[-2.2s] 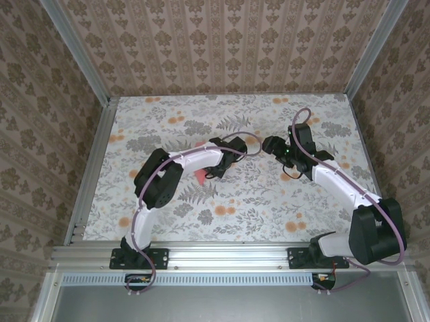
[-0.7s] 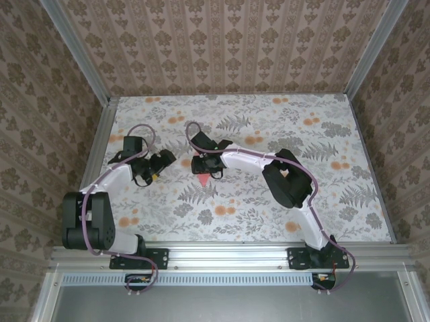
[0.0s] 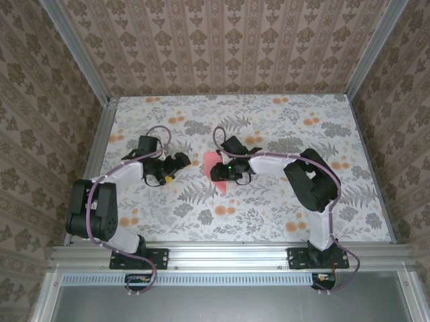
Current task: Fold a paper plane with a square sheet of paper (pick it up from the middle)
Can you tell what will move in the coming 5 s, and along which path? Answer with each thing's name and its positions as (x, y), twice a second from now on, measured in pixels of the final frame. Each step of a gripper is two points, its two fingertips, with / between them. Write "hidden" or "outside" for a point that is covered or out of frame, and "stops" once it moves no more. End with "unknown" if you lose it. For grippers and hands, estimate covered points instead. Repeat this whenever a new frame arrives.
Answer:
pink folded paper: (215, 168) (219, 170) (220, 171) (222, 172) (224, 172) (227, 173) (228, 174) (228, 173) (226, 173) stops
robot's left gripper: (174, 176)/(189, 165) (199, 180)/(208, 172) (205, 179)/(212, 173) (207, 179)/(214, 174) (213, 173)/(214, 172) (217, 176)/(217, 176) (217, 176)/(217, 176) (217, 176)/(218, 175) (212, 176)/(220, 171) (214, 176)/(219, 172) (217, 176)/(217, 175)
robot's right gripper: (213, 178)/(221, 178) (219, 178)/(224, 179) (221, 174)/(226, 175) (226, 177)/(230, 178) (226, 176)/(231, 177) (231, 175)/(239, 174) (225, 186)/(232, 180) (222, 189)/(226, 185) (226, 188)/(228, 186) (224, 186)/(226, 184) (220, 185)/(225, 179)

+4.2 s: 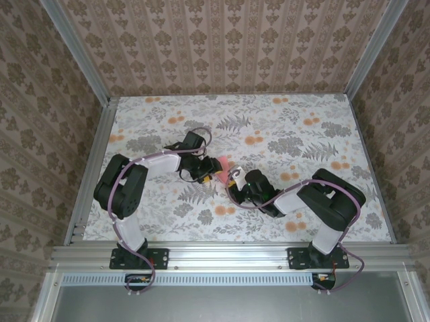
robot's left gripper: (211, 178)/(220, 172) (216, 175)/(217, 174) (217, 175)/(217, 175) (217, 175)/(217, 175) (212, 172)/(217, 168) (196, 171)/(206, 163) (205, 168)/(211, 163) (210, 170)/(215, 167) stops
robot's right gripper: (226, 187)/(227, 185) (224, 187)/(227, 184) (218, 184)/(224, 178) (217, 183)/(223, 177) (219, 180)/(221, 178) (218, 180)/(219, 180) (221, 178)/(221, 178) (220, 180)/(221, 180) (218, 180)/(220, 180) (219, 180)/(223, 179) (220, 178)/(224, 177)

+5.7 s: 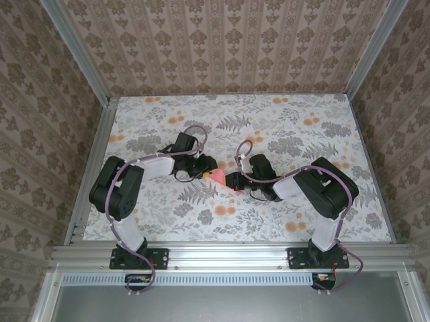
robot's left gripper: (211, 172)/(217, 169) (214, 172)/(220, 168) (215, 172)/(220, 169) (215, 172)/(221, 169) (215, 175)/(220, 172) (215, 175)/(220, 172) (215, 174)/(220, 171) (215, 174)/(220, 171) (215, 173)/(221, 169) (217, 167)/(224, 163) (216, 170)/(224, 166)
robot's right gripper: (224, 179)/(225, 179) (225, 181)/(226, 180) (224, 180)/(226, 180) (225, 178)/(226, 178) (225, 178)/(226, 178) (224, 178)/(227, 179) (228, 181)/(232, 181) (229, 185)/(233, 185) (233, 184)/(233, 184) stops

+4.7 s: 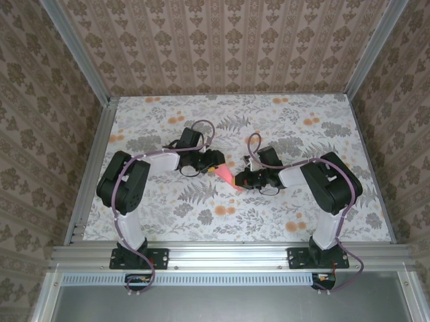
robot's right gripper: (233, 183)/(233, 183) (233, 183)/(233, 183) (235, 184)/(236, 185) (237, 187)/(238, 187) (237, 183)/(240, 184) (227, 182)/(230, 182) (231, 187)/(233, 187) (233, 189)/(235, 189) (239, 194)/(241, 194) (237, 180)/(241, 180) (227, 180)/(229, 181)

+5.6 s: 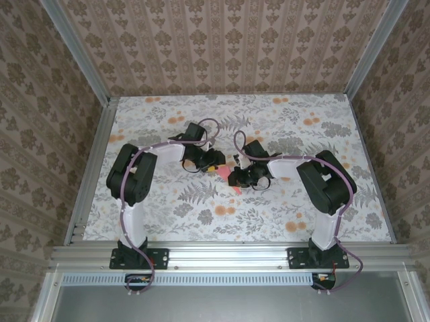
pink folded paper: (224, 172) (224, 172) (224, 172) (224, 172) (224, 171) (225, 171) (225, 171) (226, 172) (226, 171) (231, 165) (236, 158)
robot's left gripper: (217, 168)/(224, 165) (221, 169)/(228, 167) (219, 169)/(226, 167) (213, 165)/(219, 162) (200, 156)/(207, 154) (186, 151)/(198, 147) (183, 160)/(202, 154) (209, 171)/(225, 166) (215, 173)/(220, 170) (219, 166)/(219, 166) (229, 151)/(229, 151)
robot's right gripper: (228, 185)/(230, 185) (229, 185)/(230, 185) (229, 185)/(231, 186) (229, 186)/(231, 186) (228, 185)/(231, 186) (222, 167)/(232, 169) (246, 154)/(266, 155) (247, 155)/(267, 157) (246, 158)/(266, 160) (246, 158)/(266, 160) (251, 150)/(270, 153)

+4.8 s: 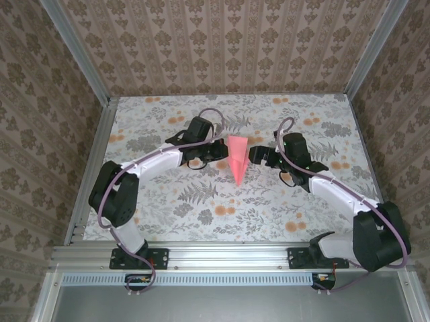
pink folded paper: (238, 157) (234, 159) (231, 162) (230, 162) (229, 163) (228, 163) (229, 163) (230, 163) (228, 159) (226, 153) (224, 146)
robot's left gripper: (227, 154)/(227, 154) (230, 156)/(231, 156) (220, 162)/(220, 162) (220, 163)/(220, 163) (220, 164)/(220, 164) (219, 164)/(220, 164) (194, 159)/(203, 153) (172, 163)/(187, 155) (167, 167)/(185, 157) (155, 170)/(174, 159) (154, 172)/(174, 161)
robot's right gripper: (251, 152)/(270, 155) (251, 151)/(269, 155) (237, 165)/(253, 168) (229, 168)/(239, 169) (227, 172)/(237, 173) (230, 173)/(235, 173) (233, 172)/(234, 172) (232, 172)/(235, 172) (232, 170)/(233, 170) (224, 153)/(224, 153) (225, 153)/(227, 153)

